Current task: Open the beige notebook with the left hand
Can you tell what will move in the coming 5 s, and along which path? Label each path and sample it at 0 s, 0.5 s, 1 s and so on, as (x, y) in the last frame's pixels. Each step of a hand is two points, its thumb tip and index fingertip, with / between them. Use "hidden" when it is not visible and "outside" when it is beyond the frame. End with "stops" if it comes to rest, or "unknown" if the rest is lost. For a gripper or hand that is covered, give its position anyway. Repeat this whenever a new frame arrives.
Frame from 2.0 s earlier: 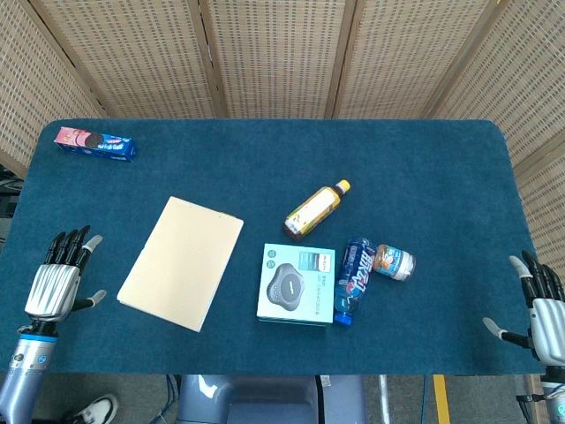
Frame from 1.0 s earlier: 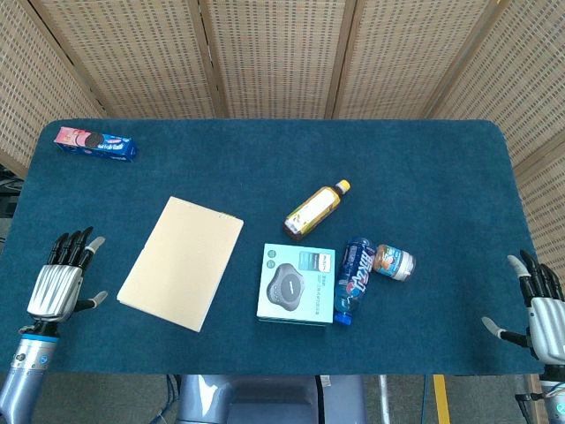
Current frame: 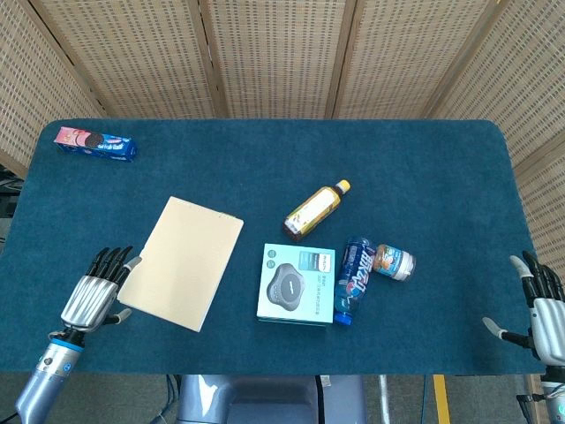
beige notebook: (182, 262) (182, 262) (182, 262) (182, 262) (182, 262) (182, 262) (182, 262) (183, 261) (187, 253) (192, 244) (195, 236)
left hand: (130, 311)/(139, 258) (143, 316)/(158, 268) (151, 318)/(167, 273) (154, 318)/(170, 273) (156, 317)/(171, 272) (156, 316)/(171, 272) (155, 316)/(170, 272) (156, 314)/(170, 269) (159, 305)/(173, 262) (162, 294)/(177, 256) (167, 283)/(181, 249)

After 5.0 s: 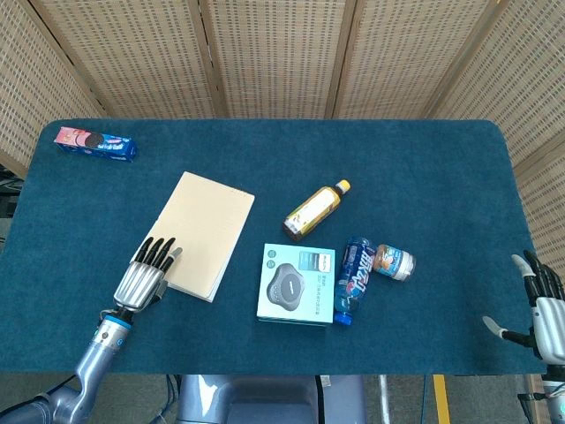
beige notebook: (195, 236) (196, 231) (196, 231) (195, 230) (194, 229) (194, 227) (192, 228) (183, 241) (176, 256) (168, 271) (159, 282)
left hand: (167, 283)/(181, 249) (170, 276)/(186, 242) (173, 268)/(188, 231) (171, 261)/(185, 223) (169, 255)/(183, 219) (169, 245)/(181, 213) (169, 243)/(177, 228) (160, 256)/(170, 240) (155, 274)/(165, 258) (147, 294)/(158, 278) (135, 306)/(147, 289)

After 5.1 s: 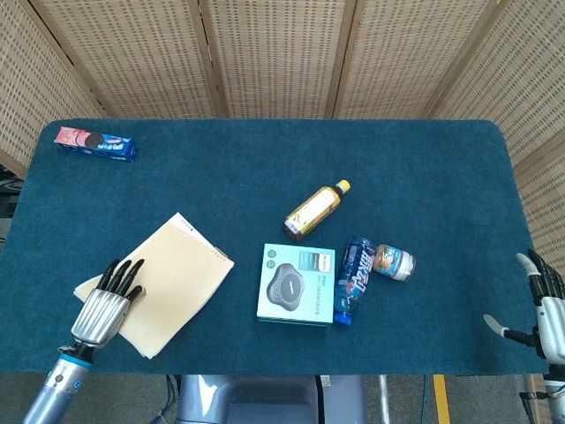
beige notebook: (157, 285) (147, 301) (134, 317) (130, 318) (132, 312) (139, 305) (144, 298) (149, 289) (155, 283) (162, 281) (169, 278)
left hand: (132, 309)/(144, 291) (120, 325)/(133, 307) (105, 340)/(120, 322) (103, 331)/(117, 313) (109, 305)/(123, 289) (125, 266)/(137, 250) (138, 231)/(148, 215) (152, 208)/(160, 191) (167, 195)/(175, 179) (185, 192)/(193, 176) (200, 198)/(210, 176)

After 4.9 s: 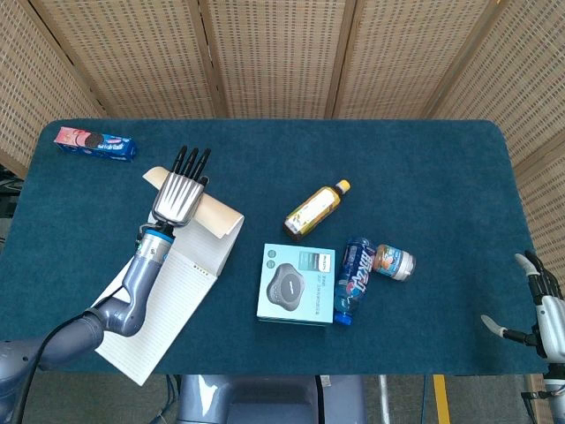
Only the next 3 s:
beige notebook: (167, 280) (175, 273) (180, 267) stops
left hand: (200, 196)/(207, 180) (200, 201)/(217, 166) (193, 209)/(210, 162) (166, 223)/(167, 170) (132, 265)/(123, 212) (113, 295)/(98, 243) (109, 302)/(93, 251)

